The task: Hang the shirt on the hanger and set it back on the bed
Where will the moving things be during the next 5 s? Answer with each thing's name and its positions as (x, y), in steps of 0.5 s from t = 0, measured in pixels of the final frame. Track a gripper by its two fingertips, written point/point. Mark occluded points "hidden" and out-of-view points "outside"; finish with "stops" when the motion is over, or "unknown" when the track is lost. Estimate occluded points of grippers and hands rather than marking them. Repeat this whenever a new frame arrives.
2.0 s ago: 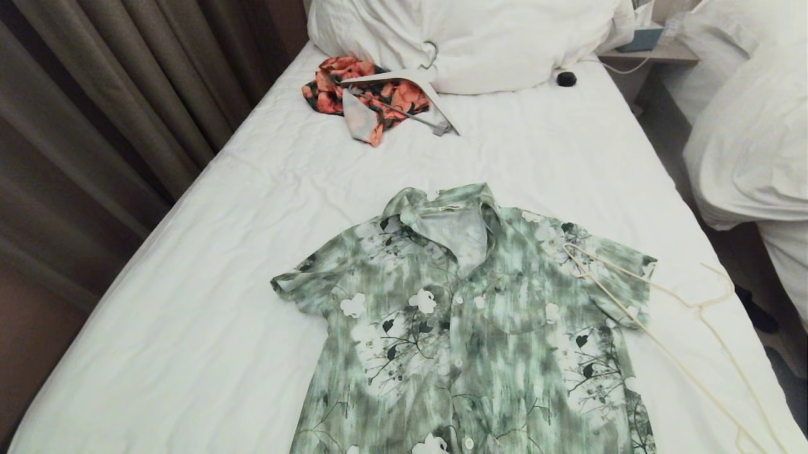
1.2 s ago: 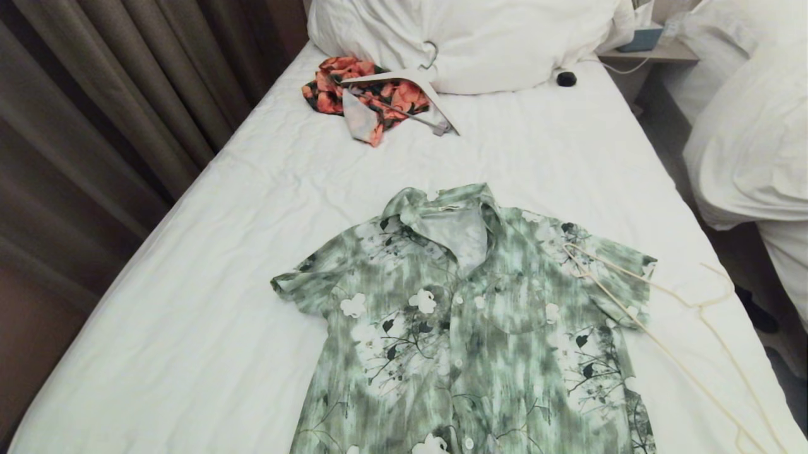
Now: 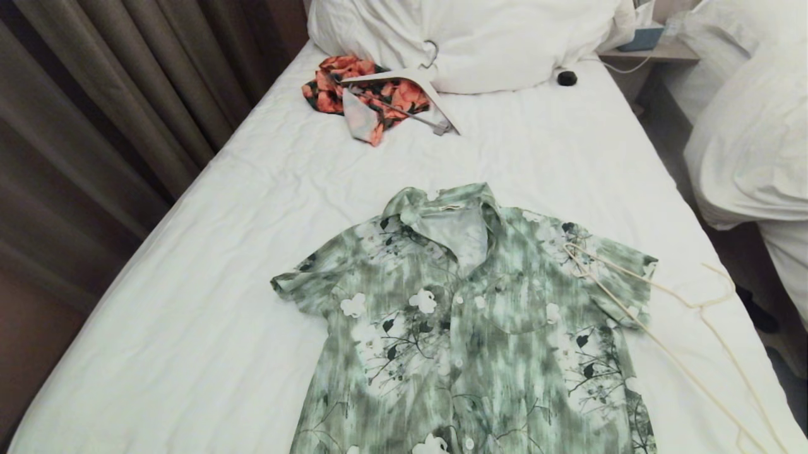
cream wire hanger: (688, 338) (688, 338) (688, 338) (688, 338) (688, 338) (688, 338) (687, 338) (681, 335) (685, 330) (725, 300) (749, 258)
robot's right gripper: outside outside outside (792, 355)/(800, 381) (759, 344)/(759, 374) (730, 339)/(726, 368) (701, 335)/(698, 358) (688, 331)/(684, 352) (692, 335)/(690, 345) (745, 314)/(745, 315) (789, 268)/(789, 268)

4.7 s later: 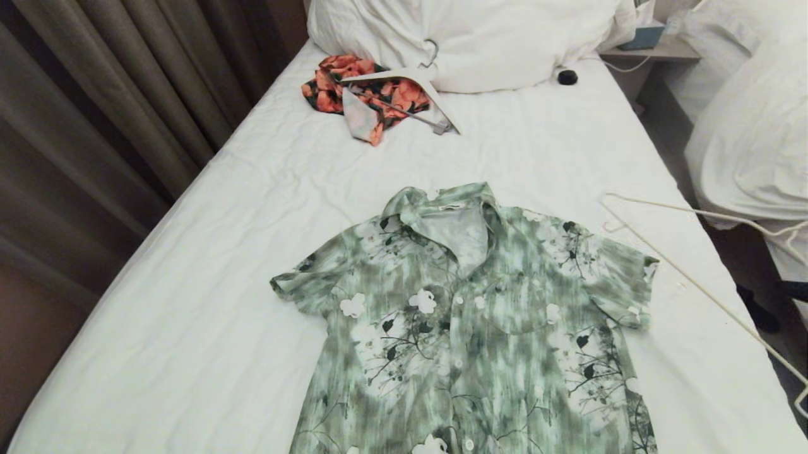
cream wire hanger: (742, 275) (755, 244) (732, 228) (675, 225) (658, 230) (663, 231) (679, 226) (683, 220) (687, 216) stops
robot's left gripper: outside outside outside outside outside outside (146, 389)/(146, 389) (324, 289)/(325, 289) (404, 235)/(405, 235) (408, 233)/(431, 231) (403, 227)/(440, 223)
robot's right gripper: (772, 290)/(772, 291) (795, 253)/(795, 252) (787, 240)/(787, 238) (712, 250)/(711, 248) (660, 262)/(659, 260) (684, 258)/(683, 256) (703, 247)/(702, 245) (701, 237)/(700, 236) (713, 235)/(713, 234) stops

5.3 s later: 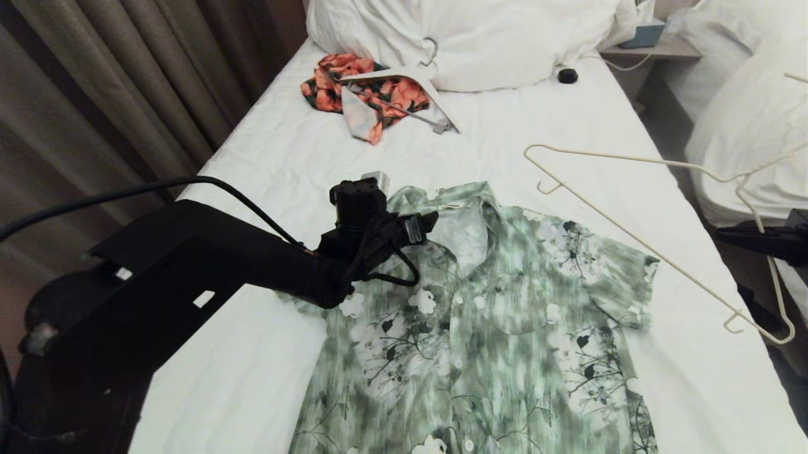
green floral shirt: (470, 335) (470, 335) (470, 335) (470, 334) (471, 333) (473, 331) (475, 328) (481, 328) (487, 328) (494, 333) (499, 335)
cream wire hanger: (689, 217) (685, 220) (680, 221) (671, 223) (649, 231) (623, 240) (596, 245) (593, 247) (591, 250) stops
robot's left gripper: (398, 220)/(439, 216) (398, 223)/(441, 219) (413, 219)/(424, 218) (412, 209)/(413, 209) (412, 185)/(413, 185) (420, 154)/(422, 153) (442, 130)/(444, 130) (504, 131)/(506, 130) (583, 170)/(586, 170) (667, 204)/(672, 204) (685, 222)/(689, 223)
robot's right gripper: (713, 237)/(713, 235) (709, 239)/(708, 237) (708, 240)/(707, 238) (697, 242)/(697, 240) (664, 248)/(663, 246) (651, 269)/(650, 267) (623, 270)/(622, 269) (614, 275)/(612, 274) (615, 275)/(614, 273) (616, 282)/(615, 280) (615, 285)/(613, 283)

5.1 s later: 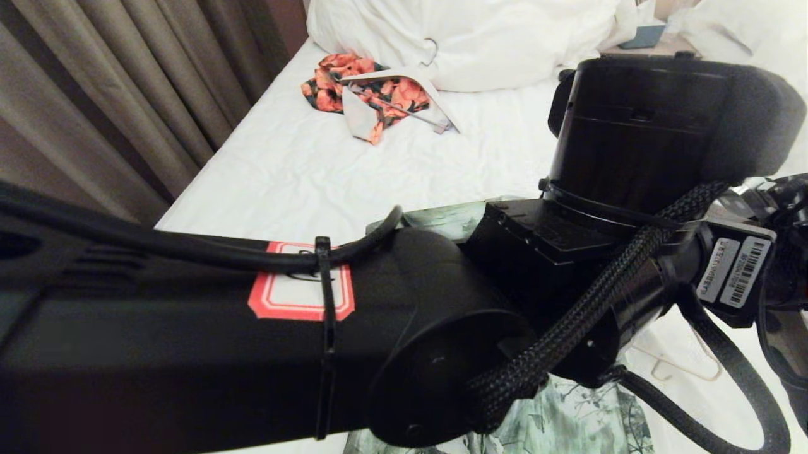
green floral shirt: (500, 335) (502, 335) (504, 331) (506, 325) (508, 324) (504, 326) (487, 329) (466, 332) (448, 338) stops
cream wire hanger: (593, 255) (591, 249) (592, 241) (599, 231) (604, 228) (601, 231) (576, 238) (548, 240) (520, 245) stops
robot's left gripper: (688, 224)/(692, 225) (674, 224)/(733, 242) (663, 258)/(793, 312) (687, 335)/outside (673, 390)/outside (556, 344)/(561, 348) (310, 256)/(311, 257) (193, 219)/(195, 220) (148, 195)/(162, 225) (203, 216)/(207, 342) (347, 186)/(433, 289)
robot's right gripper: (614, 285)/(613, 283) (611, 283)/(610, 281) (614, 271)/(612, 269) (619, 260)/(617, 258) (623, 253)/(621, 251) (620, 260)/(618, 258) (601, 273)/(598, 271) (575, 277)/(571, 274) (561, 293)/(557, 289) (541, 285)/(537, 282) (552, 280)/(547, 277)

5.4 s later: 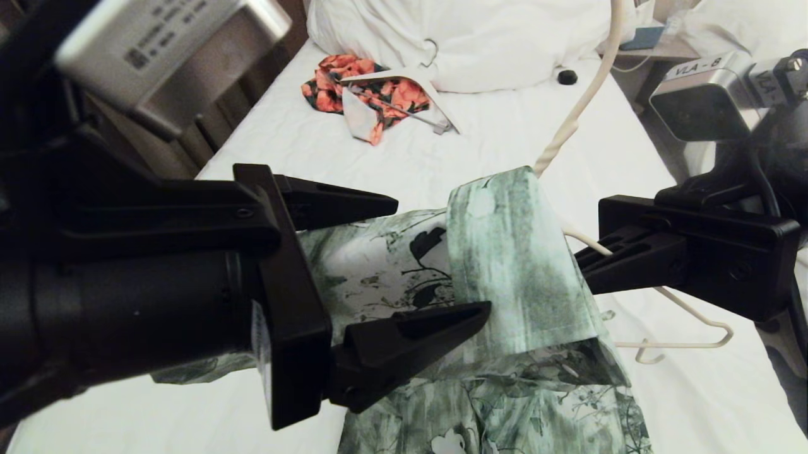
green floral shirt: (448, 338) (448, 338) (452, 339) (453, 343) (447, 349) (440, 346) (429, 332) (428, 314) (427, 296) (425, 287) (423, 277)
cream wire hanger: (515, 240) (521, 240) (525, 238) (525, 240) (517, 245) (506, 237) (483, 212) (463, 171) (442, 131) (425, 113) (409, 96)
robot's left gripper: (392, 207)/(482, 319) (406, 210)/(486, 329) (426, 214)/(487, 298) (455, 256)/(460, 263) (456, 258)/(461, 265) (454, 237)/(460, 244) (440, 205)/(445, 210) (442, 171)/(447, 175) (427, 132)/(433, 135) (411, 93)/(417, 93) (403, 96)/(409, 96)
robot's right gripper: (552, 288)/(547, 285) (558, 292)/(553, 289) (564, 289)/(558, 286) (568, 283)/(563, 280) (569, 286)/(558, 279) (606, 300)/(540, 255) (753, 196)/(649, 190) (685, 97)/(677, 130) (625, 154)/(626, 155) (599, 225)/(600, 226) (558, 234)/(561, 236)

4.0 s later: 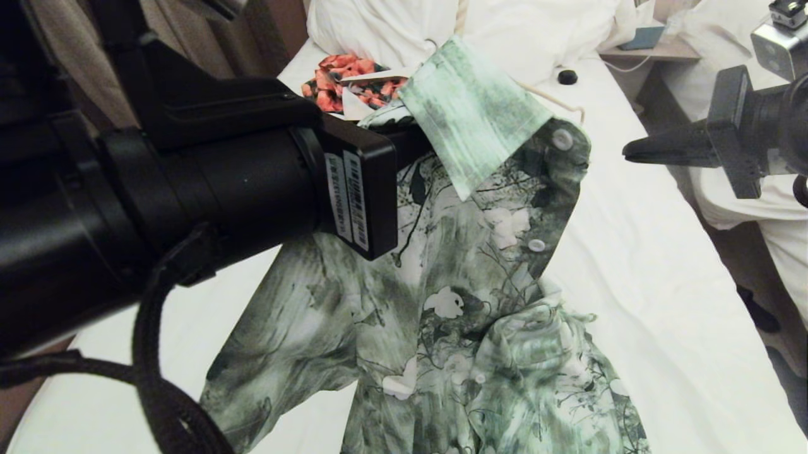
green floral shirt: (427, 296) (425, 287) (423, 277) (418, 277) (413, 277) (409, 277) (407, 275) (411, 275) (420, 265) (415, 259) (421, 261)
cream wire hanger: (442, 131) (425, 113) (409, 96) (401, 99) (393, 101) (386, 100) (381, 96) (391, 98) (407, 83) (399, 62) (420, 84)
robot's left gripper: (427, 132)/(433, 135) (411, 93)/(417, 93) (403, 96)/(409, 96) (392, 108)/(398, 108) (386, 92)/(391, 92) (382, 91)/(387, 90) (376, 86)/(381, 86) (382, 88)/(388, 88) (414, 87)/(420, 86) (404, 45)/(410, 42) (432, 74)/(439, 71)
robot's right gripper: (625, 154)/(626, 155) (599, 225)/(600, 226) (558, 234)/(561, 236) (511, 212)/(536, 241) (482, 237)/(519, 273) (465, 243)/(506, 280) (463, 252)/(477, 264) (519, 217)/(519, 218) (547, 173)/(548, 174) (547, 162)/(548, 162) (548, 136)/(549, 137)

